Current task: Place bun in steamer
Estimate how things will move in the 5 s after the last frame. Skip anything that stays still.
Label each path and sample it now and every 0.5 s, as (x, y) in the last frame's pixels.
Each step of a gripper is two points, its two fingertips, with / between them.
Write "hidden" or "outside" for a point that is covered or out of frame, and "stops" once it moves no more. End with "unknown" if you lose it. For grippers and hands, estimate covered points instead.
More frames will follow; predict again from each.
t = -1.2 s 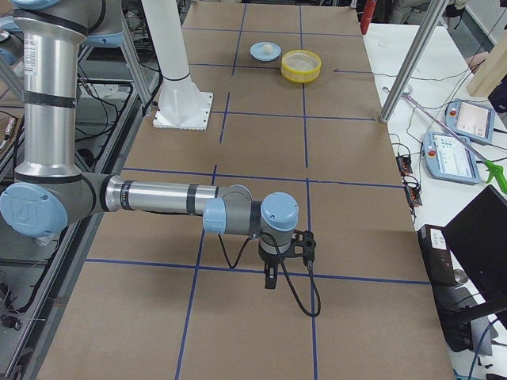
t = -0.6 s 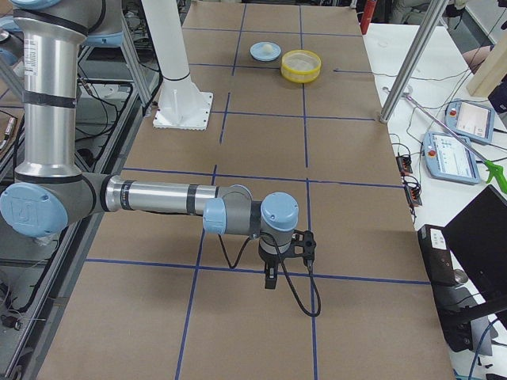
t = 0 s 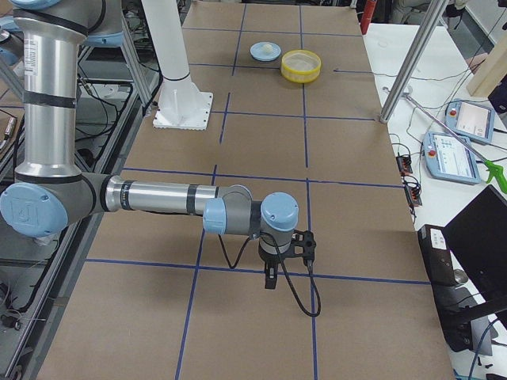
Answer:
right gripper: outside outside outside outside (279, 38)/(280, 33) (271, 47)/(272, 42) (268, 50)/(269, 45) (267, 51)/(268, 47) (266, 52)/(267, 48) (267, 51)/(267, 48) (274, 50)/(274, 46)

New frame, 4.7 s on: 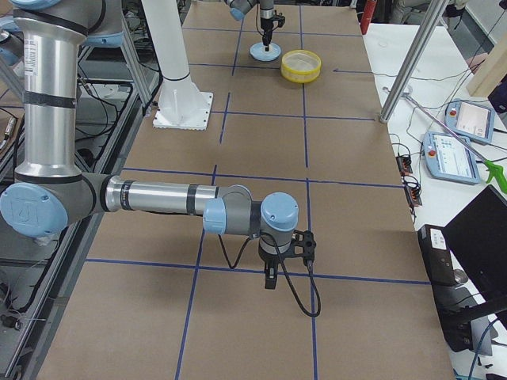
white bun: (267, 49) (280, 47) (289, 51) (299, 55) (301, 59) (300, 62) stops
right gripper: (267, 51)/(267, 47) (279, 49)/(280, 45) (289, 53)/(289, 49) (298, 57)/(299, 54) (301, 61)/(301, 57) (300, 64)/(300, 60) (301, 65)/(301, 60) (307, 52)/(307, 48) (309, 26)/(309, 22) (311, 10)/(311, 6) outside

